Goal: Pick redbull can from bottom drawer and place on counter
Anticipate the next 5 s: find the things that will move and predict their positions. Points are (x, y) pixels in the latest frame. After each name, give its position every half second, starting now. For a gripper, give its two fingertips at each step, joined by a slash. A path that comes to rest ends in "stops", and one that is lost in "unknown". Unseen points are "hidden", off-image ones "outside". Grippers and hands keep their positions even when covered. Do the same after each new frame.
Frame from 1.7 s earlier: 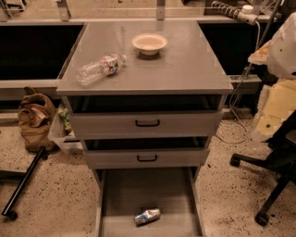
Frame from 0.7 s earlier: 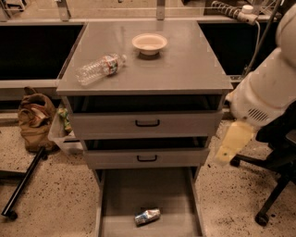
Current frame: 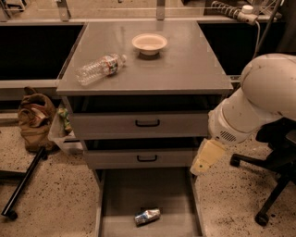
robot gripper: (194, 172)/(210, 114) (185, 182)/(201, 128) (177, 192)/(193, 142) (168, 202)/(185, 156) (165, 209)/(182, 164) (162, 210)/(178, 167) (157, 213)/(173, 173) (153, 217)/(169, 181) (151, 221)/(166, 184) (151, 222)/(164, 184) (151, 220)/(163, 184)

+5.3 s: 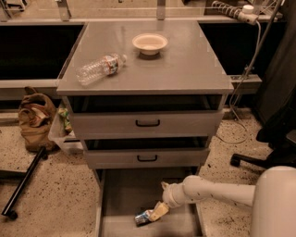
silver and blue Red Bull can: (148, 217) (148, 217) (148, 217) (148, 217) (148, 217) (148, 217) (148, 212) (146, 207) (146, 204) (153, 195) (155, 191)
robot gripper: (151, 218)/(162, 184) (152, 221)/(161, 188) (151, 222)/(159, 189) (151, 224)/(157, 192) (150, 225)/(156, 195) (148, 225)/(155, 195) (148, 218)/(154, 196) (148, 214)/(154, 197) (148, 212)/(154, 200) (156, 204)/(161, 190) (158, 200)/(164, 187)

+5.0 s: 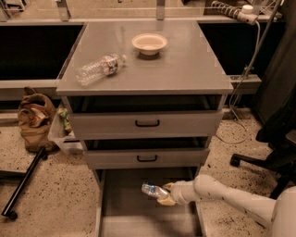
silver and blue Red Bull can: (155, 191) (159, 182) (158, 171) (158, 163) (161, 161) (174, 144) (180, 125) (178, 116) (176, 106) (173, 86) (169, 66)
robot gripper: (158, 200)/(164, 187) (163, 191)/(167, 177) (163, 181)/(166, 165) (163, 173)/(166, 156) (166, 170)/(169, 154) (179, 155)/(183, 137) (185, 137)/(189, 118) (184, 128)/(188, 108) (182, 119)/(186, 98) (180, 99)/(184, 78) (177, 79)/(181, 58)

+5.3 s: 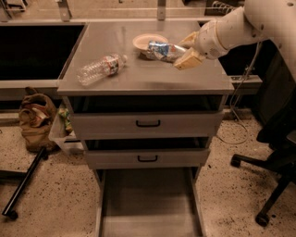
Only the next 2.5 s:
silver and blue Red Bull can: (166, 52) (167, 59) (166, 65) (165, 68) stops
robot gripper: (175, 66)/(179, 44) (175, 70)/(180, 51) (174, 75)/(179, 57) (172, 77)/(178, 60) stops

